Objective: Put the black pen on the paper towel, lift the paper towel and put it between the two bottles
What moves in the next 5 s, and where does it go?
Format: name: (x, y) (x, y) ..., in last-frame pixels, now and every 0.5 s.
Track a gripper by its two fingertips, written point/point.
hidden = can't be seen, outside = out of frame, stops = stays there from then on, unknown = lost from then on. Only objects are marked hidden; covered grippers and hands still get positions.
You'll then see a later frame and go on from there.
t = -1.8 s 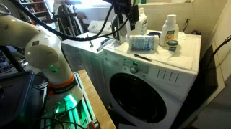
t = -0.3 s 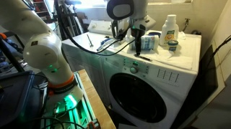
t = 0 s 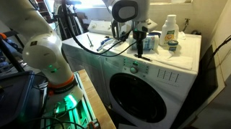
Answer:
black pen: (143, 58) (143, 58) (143, 57) (143, 56) (145, 53) (150, 52) (159, 54) (167, 56) (168, 57) stops
gripper: (140, 58)/(139, 50) (142, 59)/(141, 53) (143, 59)/(143, 56) (144, 58)/(144, 57) (148, 54)/(148, 53) (149, 53)/(149, 52) (165, 58)/(165, 56) (167, 58)/(168, 57) (169, 59)/(170, 58) (169, 59)/(172, 53) (170, 58)/(174, 50)

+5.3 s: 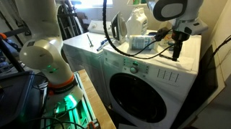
white paper towel: (173, 60) (173, 60) (173, 60) (173, 60) (173, 60) (175, 58) (176, 58) (176, 58) (176, 57) (175, 57) (174, 57)
gripper: (174, 61)/(175, 52) (175, 68)/(175, 58) (167, 65)/(167, 56) (164, 63)/(165, 59) (166, 60)/(166, 59) (168, 53)/(168, 53) (167, 57)/(167, 54) (170, 56)/(170, 49) (169, 55)/(169, 46) (167, 59)/(166, 50) (166, 62)/(164, 53)

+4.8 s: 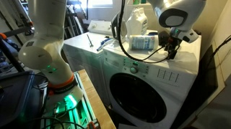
white paper towel: (175, 57) (173, 58) (174, 56) (173, 46) (171, 38) (168, 26) (162, 19) (156, 23) (155, 28) (155, 31) (155, 33)
gripper: (167, 60)/(165, 52) (166, 63)/(164, 56) (167, 59)/(166, 57) (166, 50)/(165, 48) (165, 47)/(165, 46) (164, 30)/(163, 29) (156, 20)/(155, 19) (154, 26)/(153, 25) (153, 29)/(152, 28) (153, 33)/(152, 32) (153, 34)/(152, 33)

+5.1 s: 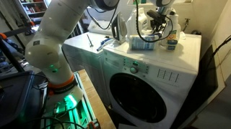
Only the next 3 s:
gripper: (153, 34)/(152, 33) (154, 35)/(152, 33) (158, 32)/(152, 28) (159, 26)/(152, 22) (161, 10)/(154, 8) (163, 1)/outside (160, 5)/(155, 2)

